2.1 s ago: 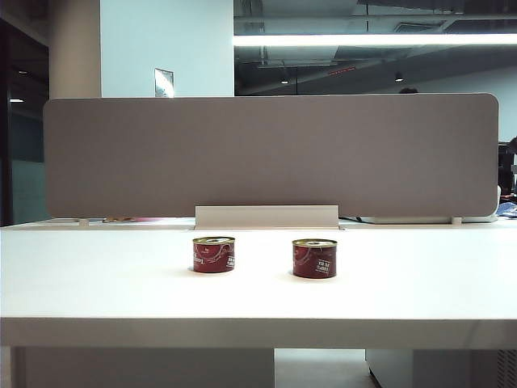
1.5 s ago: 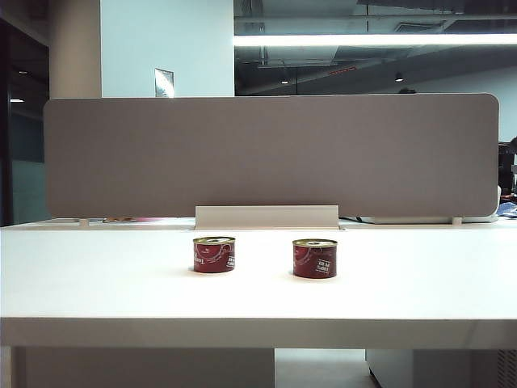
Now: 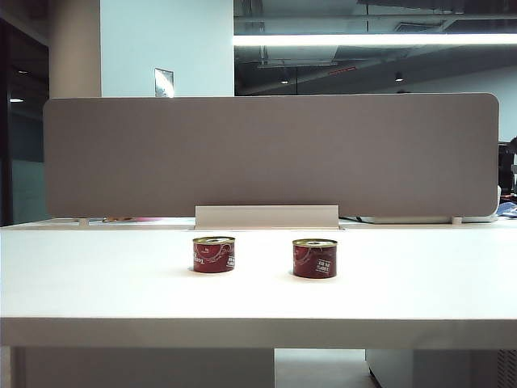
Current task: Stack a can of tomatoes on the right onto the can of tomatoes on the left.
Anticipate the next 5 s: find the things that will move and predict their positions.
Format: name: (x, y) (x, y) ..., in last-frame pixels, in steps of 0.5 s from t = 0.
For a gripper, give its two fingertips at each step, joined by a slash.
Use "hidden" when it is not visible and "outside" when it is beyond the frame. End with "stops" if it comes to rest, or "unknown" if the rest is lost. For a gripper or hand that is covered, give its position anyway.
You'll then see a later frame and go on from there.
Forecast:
robot's right gripper: outside outside (460, 77)/(461, 77) (373, 109)/(407, 115) (312, 151)/(361, 159) (300, 213)/(351, 217) (293, 241)/(344, 243) (280, 259)/(331, 259) (277, 259)/(327, 257) (281, 267)/(332, 265) (292, 266)/(325, 264)

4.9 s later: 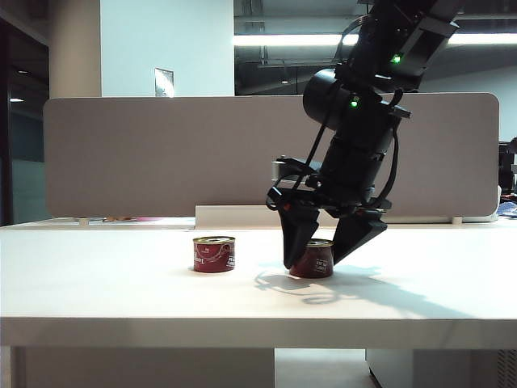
red tomato can: (311, 259) (306, 242) (279, 196) (238, 169) (222, 190) (214, 202) (216, 219) (216, 223) stops
robot's right gripper: (287, 267)/(329, 265) (293, 264)/(323, 263) (262, 203)/(291, 202) (219, 174)/(248, 172) (204, 197)/(233, 195) (200, 215)/(229, 214) (199, 228)/(229, 227) (199, 232)/(229, 230) (195, 232)/(230, 230) (185, 232)/(228, 230) (186, 185)/(233, 185)

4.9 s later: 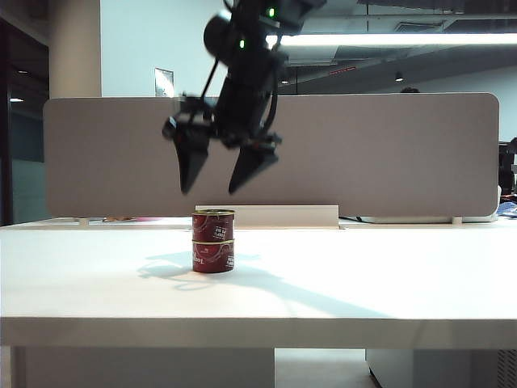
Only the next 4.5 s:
robot's right gripper: (186, 193)/(232, 192) (266, 143)/(268, 143) (342, 69)/(342, 69) (406, 44)/(407, 44) outside outside outside outside outside outside

